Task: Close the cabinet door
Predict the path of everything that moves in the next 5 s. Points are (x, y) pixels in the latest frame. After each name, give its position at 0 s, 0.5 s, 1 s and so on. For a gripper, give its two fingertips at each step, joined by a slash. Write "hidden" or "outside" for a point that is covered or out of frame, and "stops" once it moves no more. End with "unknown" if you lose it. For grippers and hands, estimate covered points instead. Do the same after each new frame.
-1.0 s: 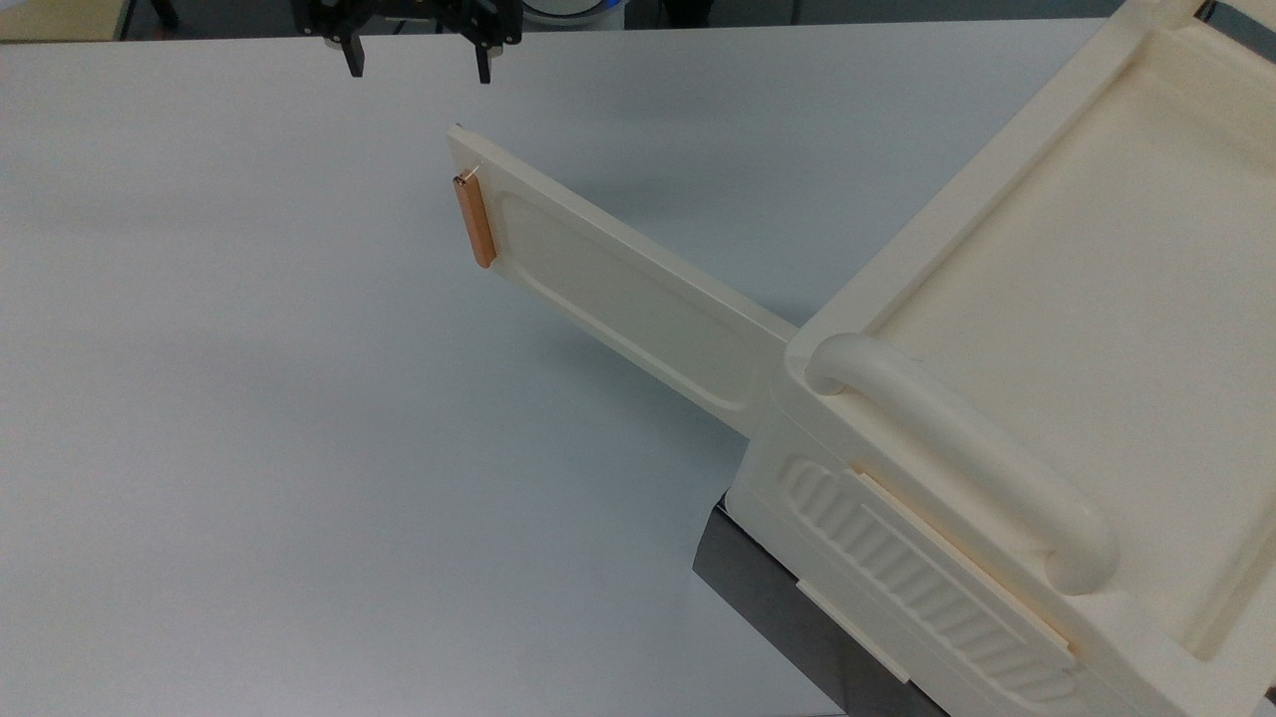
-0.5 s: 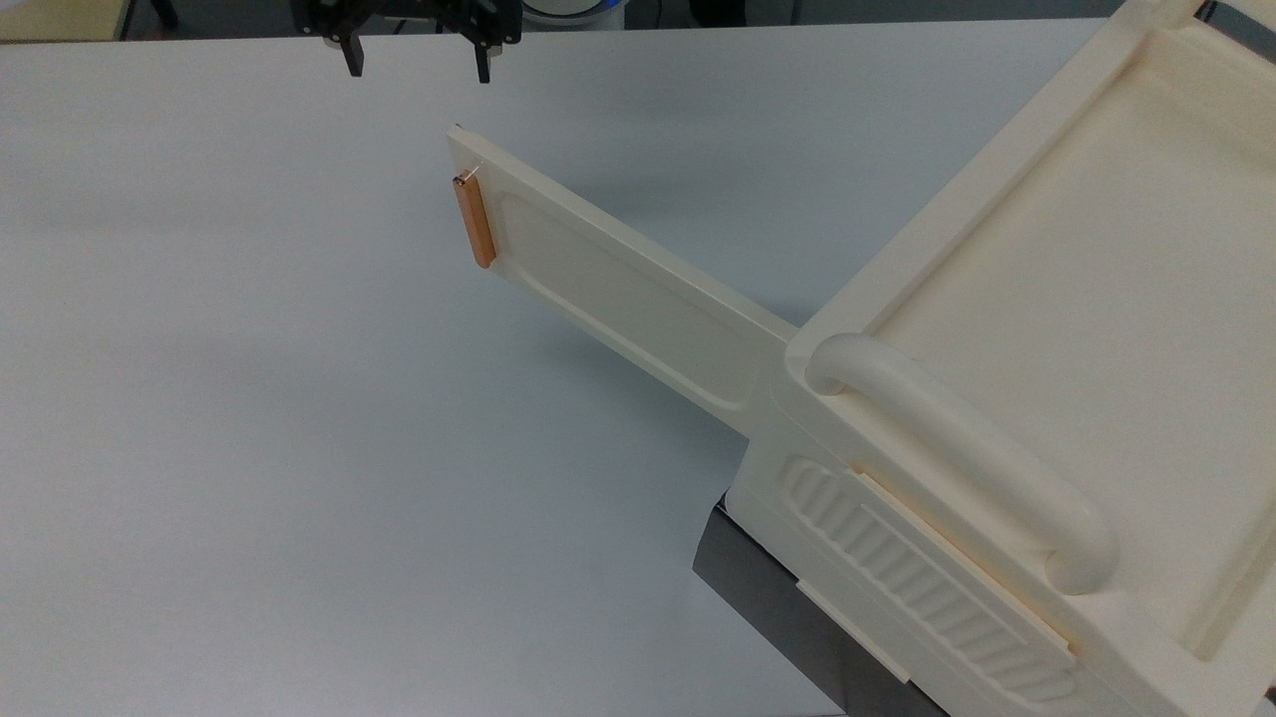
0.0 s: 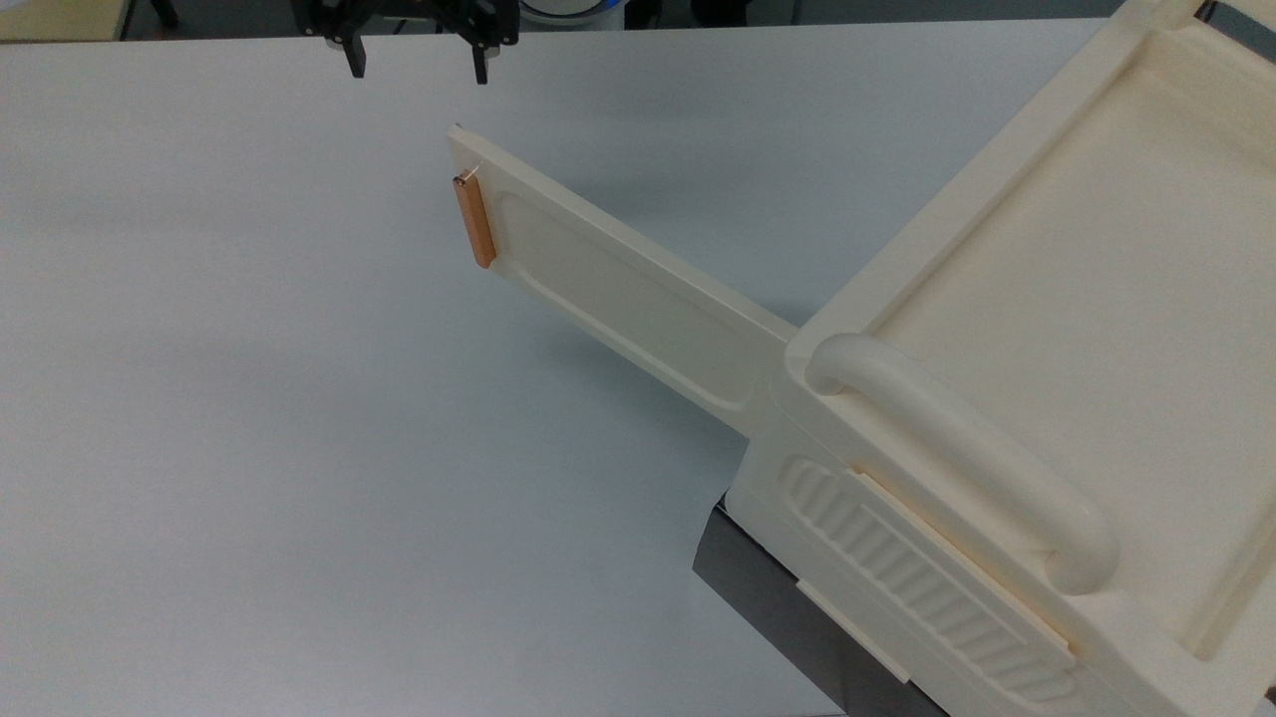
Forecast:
cream cabinet door with orange handle: (624, 291) (624, 291) (624, 291) (624, 291) (624, 291) (639, 276) (749, 227) (820, 221) hidden hidden hidden
gripper: (370, 75)/(483, 81) (401, 87)/(441, 89) (422, 106)/(423, 106) (402, 131)/(403, 131) (384, 158)/(385, 158) (515, 168)/(516, 168) (634, 119)/(636, 118) (811, 127)/(812, 126) (909, 163)/(910, 162) (757, 165)/(758, 164) (537, 109)/(539, 109)

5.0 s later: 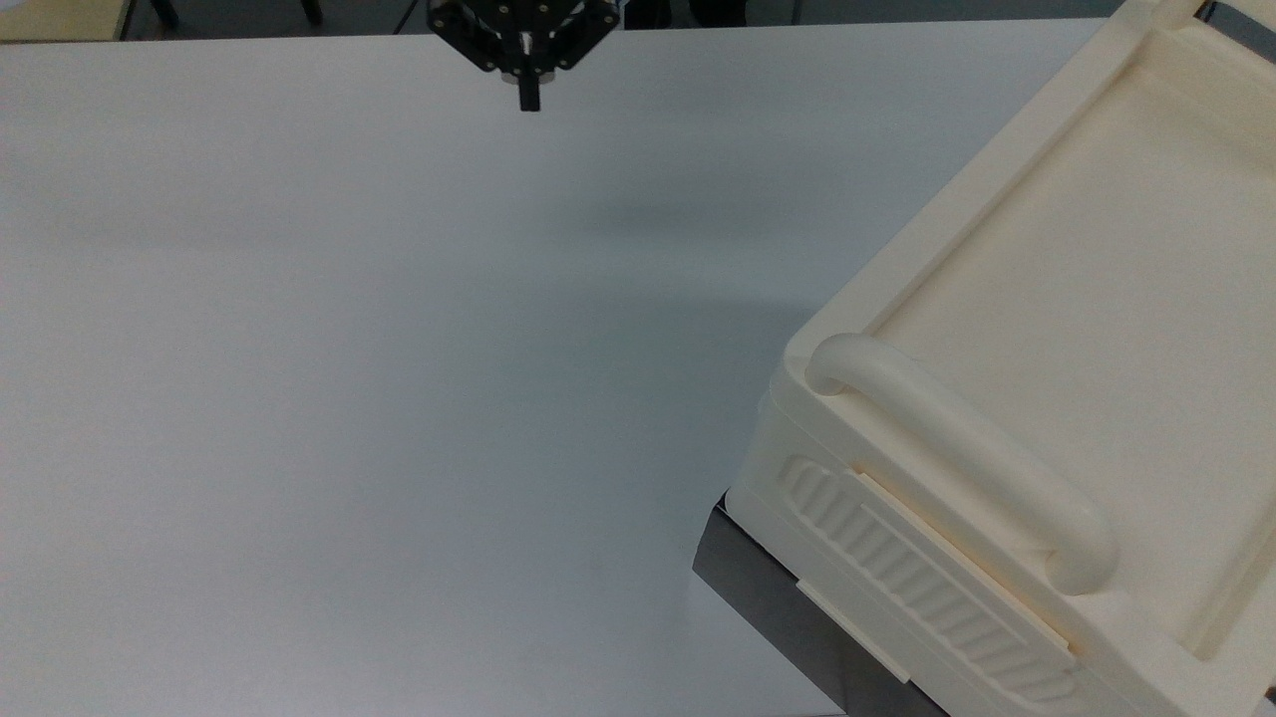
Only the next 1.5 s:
gripper: (537, 109)/(538, 109) (468, 85)/(484, 86) (407, 71)/(508, 81) (394, 64)/(508, 75)

